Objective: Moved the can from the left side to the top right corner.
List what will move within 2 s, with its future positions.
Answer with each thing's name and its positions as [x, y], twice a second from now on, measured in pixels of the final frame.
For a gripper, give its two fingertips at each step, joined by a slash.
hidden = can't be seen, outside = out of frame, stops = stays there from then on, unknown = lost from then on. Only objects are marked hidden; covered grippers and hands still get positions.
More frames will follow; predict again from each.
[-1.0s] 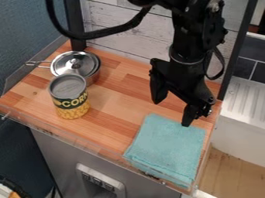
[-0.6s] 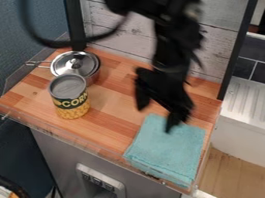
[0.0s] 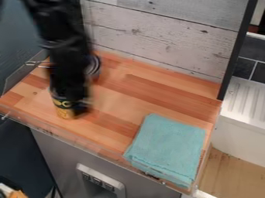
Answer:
corn can: [70, 97] [71, 96] [77, 93] [91, 90] [137, 84]
black robot gripper: [59, 94]/[78, 115] [27, 91]/[43, 109] [40, 91]/[55, 110] [61, 90]/[74, 109] [109, 84]/[122, 102]

